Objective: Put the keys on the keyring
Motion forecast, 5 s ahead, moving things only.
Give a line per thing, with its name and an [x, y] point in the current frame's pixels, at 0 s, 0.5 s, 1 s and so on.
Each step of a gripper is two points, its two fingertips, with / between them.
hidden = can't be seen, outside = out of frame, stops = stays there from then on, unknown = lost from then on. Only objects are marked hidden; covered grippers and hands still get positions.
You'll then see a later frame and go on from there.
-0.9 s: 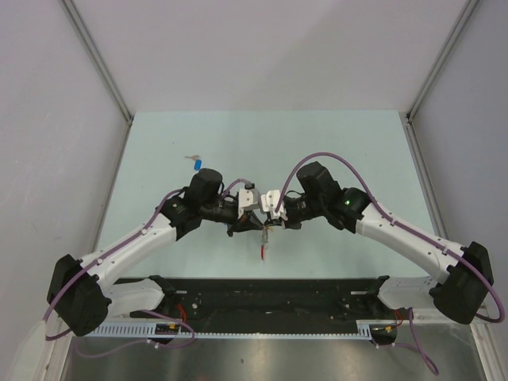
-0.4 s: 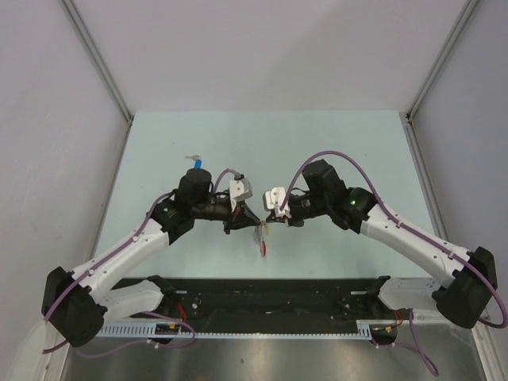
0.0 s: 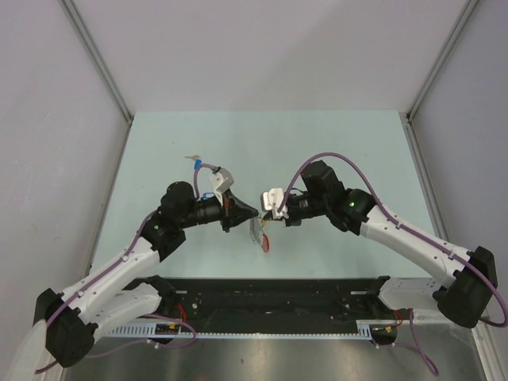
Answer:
metal keyring holder with red handle: [259, 235] [260, 229] [260, 233] [260, 236] [260, 235] [259, 234] [257, 231] [261, 231] [268, 225] [287, 179] [287, 189]
key with yellow tag: [264, 220] [264, 216] [264, 217] [264, 218] [263, 219] [263, 219] [263, 220] [268, 216] [275, 205] [296, 171] [289, 200]
robot's left gripper: [258, 212]/[258, 212] [256, 207]/[256, 207] [251, 207]/[256, 216] [250, 211]/[253, 223] [255, 219]/[255, 225] [257, 222]/[257, 222] [256, 216]/[256, 216] [257, 211]/[257, 211] [239, 196]/[251, 211] [191, 187]/[218, 196] [170, 188]/[199, 193]
robot's right gripper: [264, 218]/[264, 218] [260, 216]/[260, 216] [261, 218]/[261, 218] [261, 218]/[261, 218] [261, 218]/[261, 218] [262, 218]/[262, 218] [263, 217]/[263, 217] [264, 214]/[264, 214] [270, 207]/[270, 207] [299, 154]/[299, 154] [295, 179]/[295, 179]

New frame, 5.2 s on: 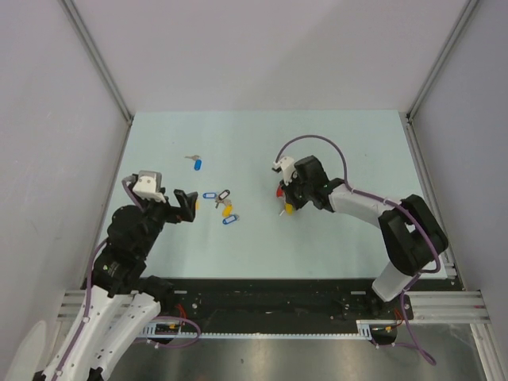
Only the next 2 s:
key with yellow tag: [287, 209] [286, 220] stops
robot's left gripper: [166, 188]/[195, 192] [155, 191]/[186, 192] [139, 194]/[170, 192] [126, 198]/[157, 192] [123, 198]/[154, 192]
robot's right gripper: [288, 200]/[288, 200] [285, 205]/[301, 196] [328, 168]/[356, 164] [373, 173]/[405, 180] [386, 178]/[419, 185]

